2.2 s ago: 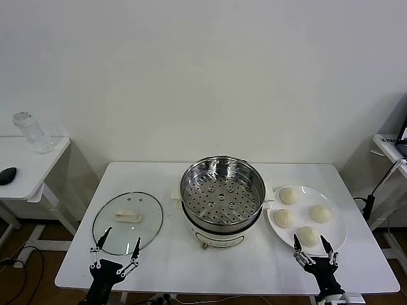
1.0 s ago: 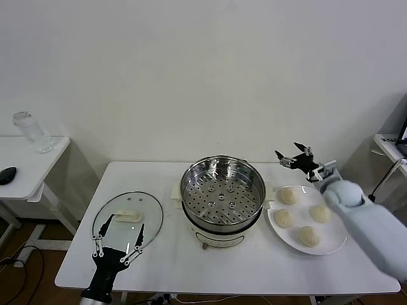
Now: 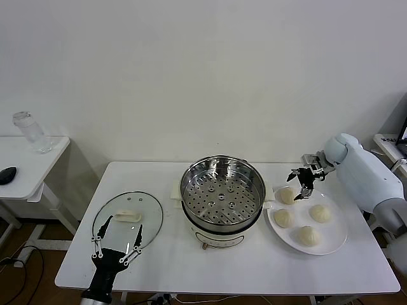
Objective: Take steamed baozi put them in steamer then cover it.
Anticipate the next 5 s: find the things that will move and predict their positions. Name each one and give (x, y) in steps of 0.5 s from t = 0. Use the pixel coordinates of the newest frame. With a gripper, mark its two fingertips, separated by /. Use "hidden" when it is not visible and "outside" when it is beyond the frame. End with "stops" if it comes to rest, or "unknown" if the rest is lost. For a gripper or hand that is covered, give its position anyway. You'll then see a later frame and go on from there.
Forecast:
white baozi: (289, 196) (288, 195) (288, 195) (273, 190) (255, 183) (238, 176) (228, 178) (220, 181) stops
robot's left gripper: (110, 218)/(141, 227) (108, 218)/(139, 226) (107, 217)/(139, 225) (107, 214)/(138, 222) (107, 213)/(139, 221) (106, 213)/(138, 221) (106, 214)/(138, 222) (105, 213)/(137, 220) stops
robot's right gripper: (293, 184)/(300, 203) (290, 187)/(298, 205) (291, 188)/(297, 203) (286, 158)/(296, 173) (246, 150)/(263, 162) (229, 171)/(247, 178) (217, 177)/(236, 182) (217, 173)/(240, 180) (262, 163)/(280, 182) (289, 194)/(300, 215) (288, 204)/(295, 225)

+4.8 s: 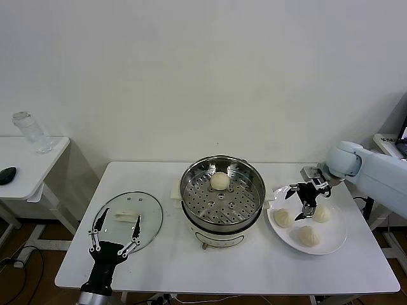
white baozi: (284, 218) (284, 218) (283, 217) (287, 206) (275, 174) (242, 176) (205, 187) (199, 198) stops
robot's left gripper: (106, 210)/(139, 218) (105, 211)/(138, 219) (103, 211)/(136, 218) (103, 210)/(136, 217) (105, 207)/(138, 214) (106, 203)/(139, 210) (104, 202)/(137, 208) (101, 201)/(134, 207) (98, 200)/(132, 206) (102, 200)/(135, 207) (104, 202)/(137, 208)
robot's right gripper: (289, 201)/(298, 223) (285, 207)/(292, 228) (284, 210)/(289, 227) (288, 197)/(294, 213) (273, 161)/(281, 177) (230, 168)/(239, 184) (205, 182)/(213, 198) (200, 190)/(208, 206) (204, 177)/(215, 198) (269, 159)/(279, 182) (312, 196)/(324, 219)

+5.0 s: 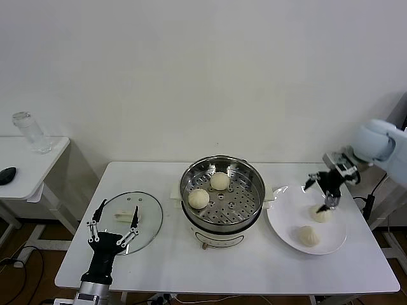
white baozi: (308, 236) (308, 236) (308, 236) (308, 235) (303, 227) (276, 214) (250, 200) (232, 197) (227, 207) (223, 213) (223, 213)
robot's left gripper: (104, 202)/(137, 208) (102, 202)/(136, 209) (101, 204)/(134, 210) (99, 203)/(133, 209) (100, 201)/(134, 208) (101, 202)/(135, 209) (101, 202)/(135, 208) (101, 203)/(134, 209) (96, 202)/(130, 208) stops
robot's right gripper: (312, 196)/(324, 219) (312, 215)/(323, 238) (308, 224)/(318, 247) (307, 227)/(316, 247) (305, 213)/(313, 229) (279, 165)/(290, 180) (237, 176)/(254, 184) (224, 203)/(242, 205) (218, 216)/(239, 214) (217, 202)/(242, 202) (271, 161)/(290, 180)

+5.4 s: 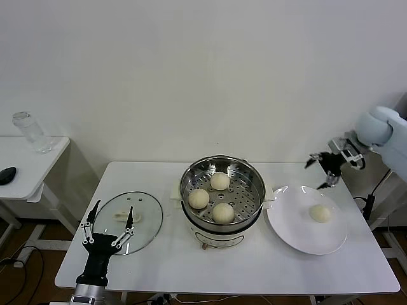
white baozi: (320, 213) (320, 213) (320, 213) (320, 209) (298, 184) (265, 177) (247, 187) (244, 192) stops
robot's left gripper: (98, 203)/(131, 209) (98, 204)/(131, 210) (94, 204)/(128, 210) (92, 203)/(126, 208) (97, 202)/(130, 208) (97, 201)/(131, 207) (96, 201)/(130, 206) (94, 201)/(128, 206) (92, 200)/(126, 205) (88, 195)/(124, 201) (88, 189)/(122, 197)
robot's right gripper: (313, 172)/(324, 194) (323, 197)/(331, 218) (322, 204)/(329, 225) (322, 205)/(326, 220) (301, 173)/(307, 189) (260, 169)/(269, 186) (245, 181)/(255, 196) (243, 185)/(253, 199) (237, 182)/(250, 201) (209, 154)/(215, 178) (248, 104)/(229, 124)

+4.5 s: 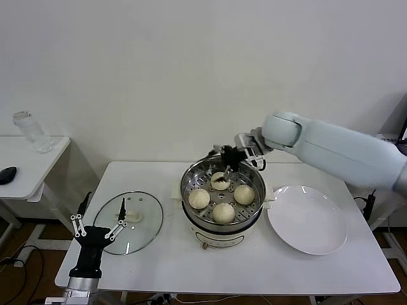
glass lid with cream handle: (128, 223) (128, 223) (128, 223) (128, 223) (128, 223) (128, 223) (128, 223) (128, 223) (126, 222) (123, 221) (129, 200)
robot's left gripper: (88, 195)/(124, 201) (88, 189)/(122, 197) (101, 202)/(122, 215) (108, 215)/(117, 229) (113, 212)/(120, 226) (118, 207)/(124, 220) (121, 202)/(127, 215) (123, 197)/(129, 211) (125, 200)/(128, 207) (124, 204)/(125, 205) (102, 184)/(103, 186)
robot's right gripper: (209, 154)/(215, 178) (248, 104)/(229, 124) (311, 142)/(284, 147) (329, 178)/(302, 178) (328, 192)/(301, 191) (330, 198)/(303, 197) (329, 202)/(302, 201) (330, 204)/(304, 202) (331, 202)/(304, 200) (331, 201)/(304, 200) (328, 199)/(301, 198)

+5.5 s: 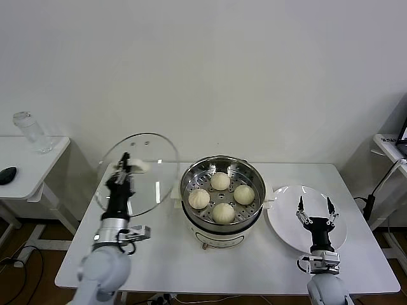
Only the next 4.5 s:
glass lid with cream handle: (137, 175) (176, 178) (215, 181) (225, 185) (222, 188) stops
robot's left gripper: (124, 154)/(126, 156) (179, 148)/(181, 150) (216, 153)/(217, 156) (223, 159)/(224, 162) (222, 163)/(222, 166) stops

